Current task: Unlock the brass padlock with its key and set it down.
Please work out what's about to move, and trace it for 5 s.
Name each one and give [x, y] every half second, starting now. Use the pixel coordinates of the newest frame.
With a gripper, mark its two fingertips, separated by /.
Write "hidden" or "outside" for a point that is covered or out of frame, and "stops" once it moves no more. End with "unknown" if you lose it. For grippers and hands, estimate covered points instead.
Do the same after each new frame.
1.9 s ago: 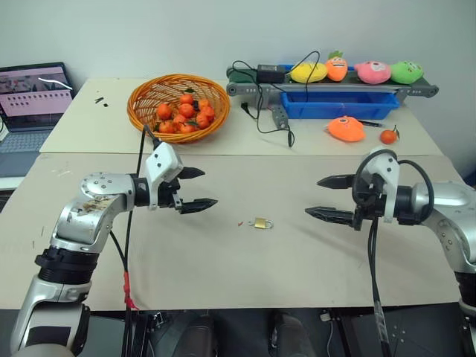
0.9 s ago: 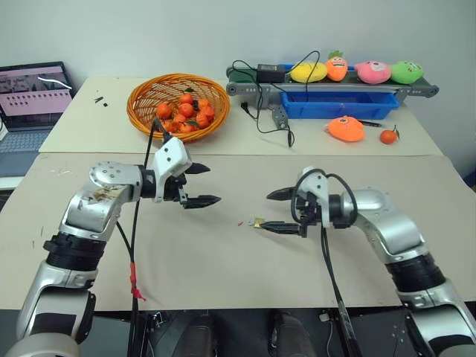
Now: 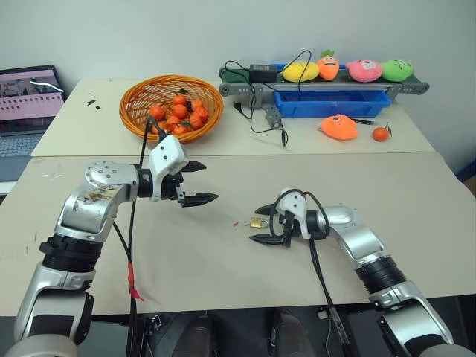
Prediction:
brass padlock: [258, 223] [259, 222] [272, 205] [276, 204] [277, 206] [277, 201] [275, 194] [274, 188] stops
small silver key: [247, 223] [248, 222] [259, 204] [263, 204] [264, 205] [262, 200] [260, 193] [258, 187] [258, 185] stops
left gripper: [207, 167]/[219, 196] [208, 167]/[220, 196] [214, 188]/[229, 204] [226, 192]/[240, 197] [237, 192]/[246, 193] [246, 193]/[254, 193] [250, 192]/[257, 191] [255, 191]/[260, 189] [259, 188]/[262, 187] stops
right gripper: [254, 212]/[248, 237] [254, 217]/[251, 228] [266, 199]/[262, 211] [271, 197]/[267, 211] [271, 199]/[267, 213] [270, 193]/[266, 208] [269, 186]/[265, 202] [267, 180]/[264, 195] stops

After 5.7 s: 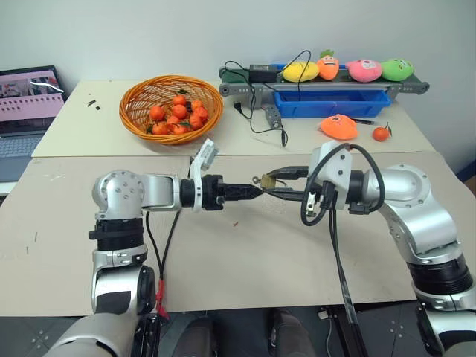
brass padlock: [273, 182] [274, 179] [284, 181] [289, 183] [283, 182] [278, 182] [276, 183] [277, 184] [271, 180] stops
small silver key: [257, 180] [259, 177] [270, 178] [275, 181] hidden hidden hidden hidden hidden hidden hidden
left gripper: [259, 193]/[264, 192] [258, 181]/[264, 177] [260, 179]/[267, 176] [266, 178]/[275, 174] [270, 180]/[279, 175] [273, 181]/[282, 177] [275, 182]/[281, 178] [276, 182]/[280, 178] [269, 179]/[273, 176] stops
right gripper: [266, 174]/[263, 190] [267, 171]/[263, 188] [277, 173]/[274, 189] [283, 176]/[279, 191] [277, 174]/[273, 190] [271, 173]/[267, 190] [269, 172]/[264, 191] [270, 170]/[263, 195] [302, 184]/[293, 206] [283, 184]/[281, 187] [283, 181]/[281, 184]

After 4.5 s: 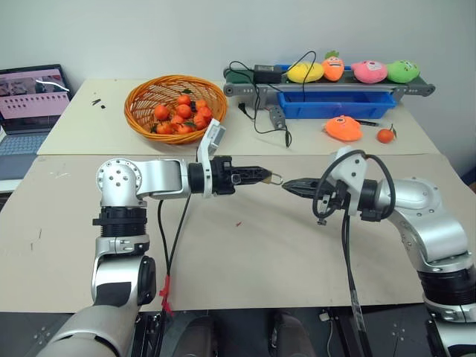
brass padlock: [270, 178] [271, 178] [272, 178] [273, 179] [272, 182] [267, 189] [249, 210] [252, 225] stops
left gripper: [269, 177]/[272, 174] [269, 177]/[273, 174] [271, 178]/[274, 175] [271, 178]/[275, 175] [271, 178]/[275, 176] [267, 183]/[270, 180] [249, 206]/[252, 203] [253, 220]/[256, 217] [255, 219]/[260, 216] [231, 210]/[238, 209] [212, 190]/[222, 207]
right gripper: [283, 184]/[281, 187] [283, 181]/[281, 184] [284, 179]/[283, 181] [284, 177]/[283, 180] [281, 182]/[280, 185] [287, 196]/[285, 199] [298, 195]/[295, 199] [297, 189]/[292, 203] [300, 185]/[289, 216] [300, 185]/[289, 217] [304, 191]/[293, 223]

